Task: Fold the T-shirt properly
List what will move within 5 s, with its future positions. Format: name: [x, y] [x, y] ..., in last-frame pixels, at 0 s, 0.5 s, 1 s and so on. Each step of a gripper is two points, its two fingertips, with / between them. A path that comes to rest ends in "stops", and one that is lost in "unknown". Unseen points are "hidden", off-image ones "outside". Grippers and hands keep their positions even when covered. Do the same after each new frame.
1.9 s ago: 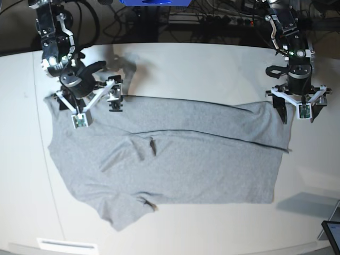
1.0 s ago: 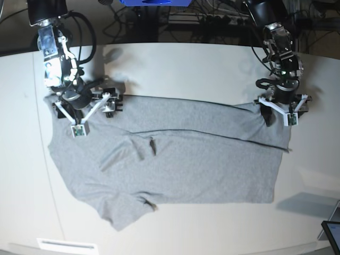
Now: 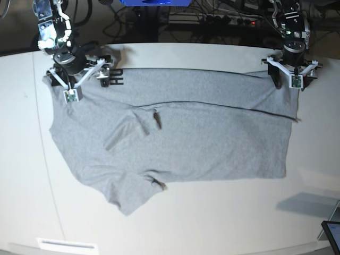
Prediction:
grey T-shirt: [168, 128] [169, 125] [170, 121] [171, 118] stops
robot's left gripper: [296, 82]/[275, 80] [301, 73]/[280, 71] [302, 72]/[281, 70] [326, 85]/[304, 86] [335, 101]/[313, 104] [335, 106]/[314, 105] [332, 101]/[311, 100] [332, 104]/[311, 104] [333, 111]/[312, 111] [329, 108]/[309, 109] [319, 134]/[301, 138]
robot's right gripper: [103, 83]/[77, 85] [102, 76]/[76, 78] [104, 68]/[77, 71] [98, 86]/[71, 87] [57, 140]/[30, 141] [63, 164]/[40, 167] [63, 159]/[43, 158] [73, 158]/[55, 156] [92, 159]/[74, 157] [87, 152]/[85, 151] [87, 151]/[86, 151]

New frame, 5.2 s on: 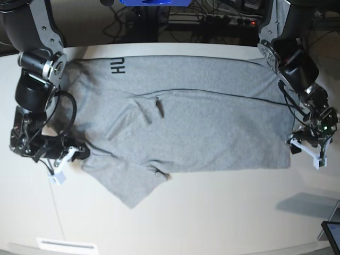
grey T-shirt: [171, 118] [171, 118] [171, 118] [171, 118] [171, 118] [171, 118] [169, 117] [166, 115] [164, 113] [163, 108] [162, 99]
robot's left gripper: [305, 146]/[287, 150] [295, 156]/[278, 160] [289, 157]/[280, 161] [287, 156]/[278, 160] [283, 158]/[274, 161] [278, 159]/[277, 159] [282, 152]/[281, 152] [285, 158]/[284, 158] [287, 149]/[286, 149] [292, 141]/[292, 140] [290, 121]/[289, 120]
robot's right gripper: [86, 151]/[86, 151] [86, 151]/[86, 151] [83, 151]/[82, 150] [83, 151]/[82, 150] [83, 150]/[82, 150] [83, 150]/[82, 150] [75, 150]/[75, 150] [72, 158]/[71, 158] [65, 157]/[64, 158] [59, 151]/[58, 151] [56, 126]/[55, 126]

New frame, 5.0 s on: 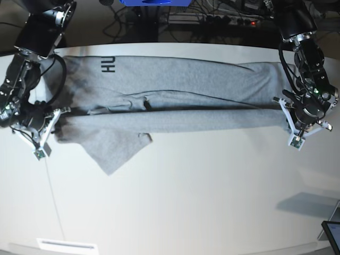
robot's left gripper: [290, 121]/[289, 120] [287, 110]/[286, 109] [282, 102]/[281, 101] [291, 104]/[278, 95] [309, 111]/[293, 103] [328, 118]/[311, 113] [335, 117]/[318, 113] [336, 116]/[319, 112] [333, 112]/[316, 108] [333, 112]/[316, 108] [331, 116]/[314, 113]
robot's right gripper: [56, 126]/[55, 126] [61, 109]/[60, 110] [62, 108]/[61, 108] [63, 108]/[59, 109] [51, 105]/[35, 107] [41, 144]/[23, 149] [88, 153]/[73, 160] [102, 152]/[85, 157] [120, 151]/[103, 156] [111, 150]/[111, 150] [100, 160]/[99, 160]

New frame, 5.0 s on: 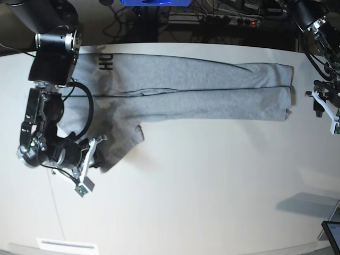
grey T-shirt: [160, 94] [162, 90] [164, 89] stops
robot's left gripper: [331, 116]/[314, 113] [322, 120]/[306, 115] [313, 119]/[297, 115] [309, 115]/[294, 111] [309, 115]/[294, 112] [305, 119]/[290, 114] [313, 106]/[297, 105] [309, 97]/[298, 102] [290, 99]/[279, 103] [275, 105]/[265, 109] [266, 101]/[264, 101]
robot's right gripper: [100, 160]/[99, 160] [103, 127]/[102, 128] [117, 86]/[116, 86] [110, 73]/[110, 73] [109, 70]/[109, 71] [110, 78]/[97, 85] [99, 96]/[86, 102] [99, 96]/[86, 102] [100, 95]/[87, 101] [103, 92]/[90, 98] [103, 92]/[90, 98]

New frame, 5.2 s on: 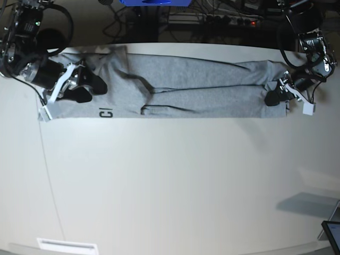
grey T-shirt: [164, 87] [183, 90] [180, 91] [167, 91] [160, 91] [157, 90] [157, 90] stops
robot's left gripper: [266, 100]/[265, 100] [297, 113]/[296, 113] [276, 116]/[275, 116] [241, 128]/[241, 128] [218, 122]/[217, 122] [205, 116]/[204, 115] [195, 113]/[194, 113] [189, 106]/[188, 106] [188, 114]/[183, 113] [202, 125]/[195, 119] [263, 128]/[257, 126]
robot's right gripper: [103, 92]/[90, 98] [107, 90]/[94, 97] [108, 90]/[95, 97] [109, 88]/[96, 95] [109, 88]/[96, 95] [111, 89]/[98, 95] [111, 89]/[98, 95] [111, 89]/[98, 95] [111, 86]/[98, 92] [117, 81]/[105, 87] [174, 64]/[165, 77]

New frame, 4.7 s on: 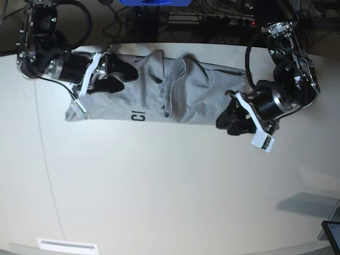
grey T-shirt: [155, 89] [155, 89] [155, 89] [156, 91] [162, 91] [170, 91] [169, 91] [167, 91] stops
robot's left gripper: [232, 126]/[222, 120] [265, 125]/[265, 125] [245, 115]/[245, 115] [229, 99]/[229, 99] [248, 105]/[248, 105] [231, 114]/[231, 114] [204, 117]/[204, 117] [194, 115]/[194, 115] [207, 121]/[207, 121] [187, 110]/[187, 110] [222, 109]/[222, 109]
robot's right gripper: [138, 77]/[126, 87] [178, 68]/[174, 72] [155, 71]/[155, 71] [138, 89]/[138, 90] [121, 102]/[121, 102] [126, 108]/[126, 108] [126, 103]/[126, 103] [126, 100]/[126, 100] [126, 100]/[126, 100] [126, 100]/[126, 100] [123, 103]/[122, 103]

